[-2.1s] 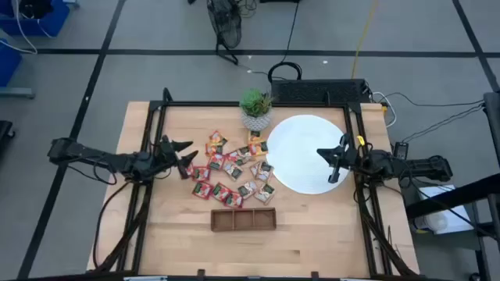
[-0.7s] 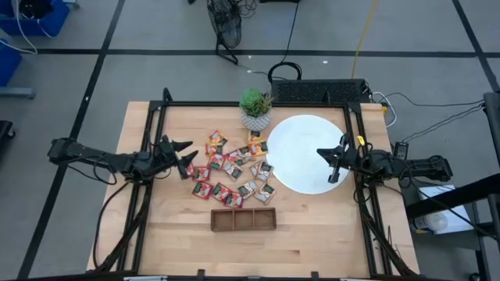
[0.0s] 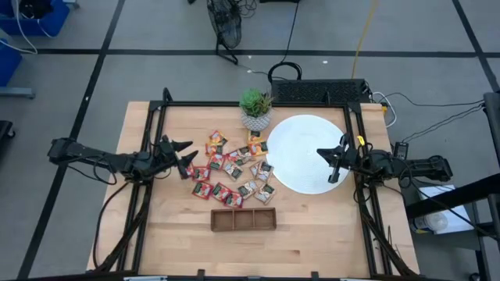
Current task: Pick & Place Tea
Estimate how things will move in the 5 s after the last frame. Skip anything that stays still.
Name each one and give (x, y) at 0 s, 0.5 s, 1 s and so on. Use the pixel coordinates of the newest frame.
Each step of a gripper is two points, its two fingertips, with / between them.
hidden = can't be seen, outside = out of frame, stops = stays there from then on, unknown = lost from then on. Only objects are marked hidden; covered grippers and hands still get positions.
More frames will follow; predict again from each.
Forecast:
robot's right gripper: (316, 150)/(316, 150) (316, 150)/(316, 150) (316, 150)/(316, 150) (316, 150)/(316, 150) (316, 150)/(316, 150) (316, 149)/(316, 149) (319, 141)/(319, 141) (286, 139)/(289, 135) (263, 143)/(267, 140) stops

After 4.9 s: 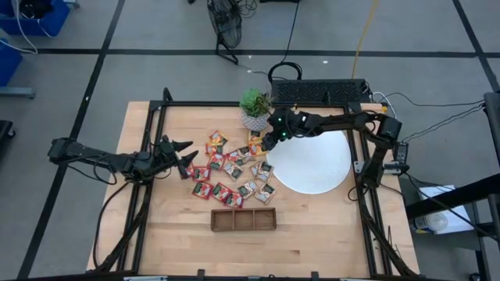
robot's right gripper: (262, 140)/(267, 136) (256, 148)/(261, 144) (257, 150)/(261, 146) (256, 150)/(261, 146) (259, 151)/(261, 149) (255, 151)/(255, 151) (255, 149)/(255, 149) (259, 170)/(259, 170) (242, 197)/(242, 197) (246, 205)/(246, 205) (249, 210)/(249, 210)

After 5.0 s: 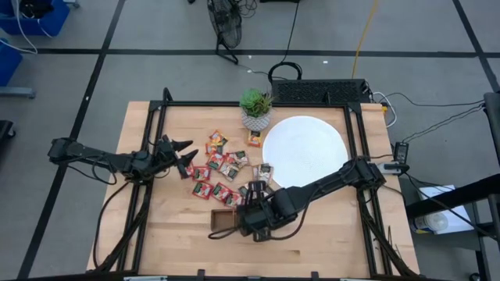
robot's left gripper: (194, 142)/(199, 150) (197, 146)/(200, 152) (206, 162)/(208, 167) (230, 199)/(227, 211) (246, 198)/(243, 210) (251, 200)/(248, 212) (253, 198)/(251, 205) (241, 199)/(241, 199) (216, 201)/(216, 201) (221, 216)/(221, 216) (229, 219)/(229, 219)

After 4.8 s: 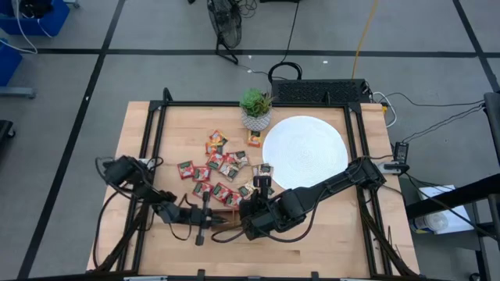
robot's left gripper: (227, 222)/(227, 222) (229, 215)/(229, 216) (226, 203)/(228, 213) (227, 206)/(226, 219) (227, 205)/(225, 215) (229, 199)/(228, 209) (227, 203)/(227, 204) (224, 198)/(223, 207) (225, 198)/(221, 211) (230, 202)/(227, 214) (232, 205)/(231, 207)

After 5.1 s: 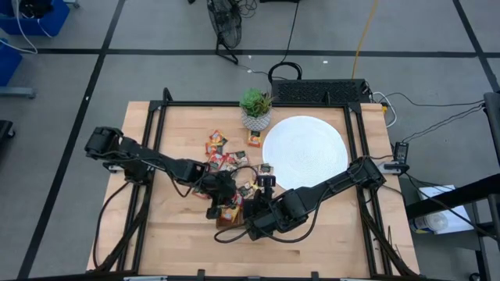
robot's left gripper: (232, 204)/(232, 204) (231, 213)/(231, 214) (227, 210)/(227, 210) (229, 205)/(229, 205) (229, 206)/(229, 207) (229, 207)/(229, 212) (227, 206)/(226, 217) (216, 191)/(216, 203) (220, 181)/(220, 193) (209, 160)/(210, 172) (204, 146)/(206, 157)
robot's right gripper: (253, 200)/(253, 200) (255, 205)/(255, 205) (256, 207)/(256, 207) (256, 206)/(256, 206) (256, 206)/(256, 206) (256, 206)/(256, 206) (256, 206)/(256, 206) (267, 188)/(267, 188) (278, 168)/(278, 168) (273, 140)/(273, 139) (257, 146)/(259, 136)

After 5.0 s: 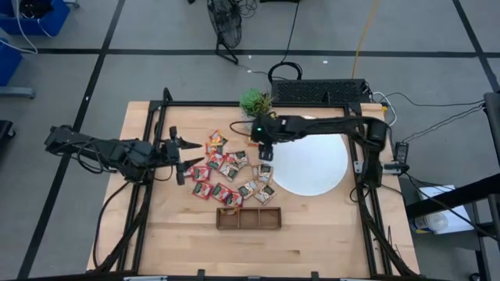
potted plant: (255, 111) (255, 111) (255, 111) (255, 111) (258, 113) (263, 113) (268, 111) stops
robot's left gripper: (204, 146)/(206, 157) (204, 146)/(206, 157) (204, 146)/(206, 157) (204, 146)/(206, 157) (204, 146)/(206, 157) (204, 146)/(206, 157) (204, 146)/(206, 157) (204, 143)/(206, 155) (209, 130)/(214, 140) (247, 136)/(249, 146) (254, 136)/(254, 150)
robot's right gripper: (257, 146)/(259, 136) (254, 146)/(256, 137) (230, 124)/(230, 121) (250, 134)/(250, 134) (250, 148)/(250, 148) (253, 149)/(253, 149) (252, 146)/(252, 146) (278, 142)/(278, 142) (301, 141)/(301, 141) (302, 145)/(302, 145) (301, 146)/(301, 146)

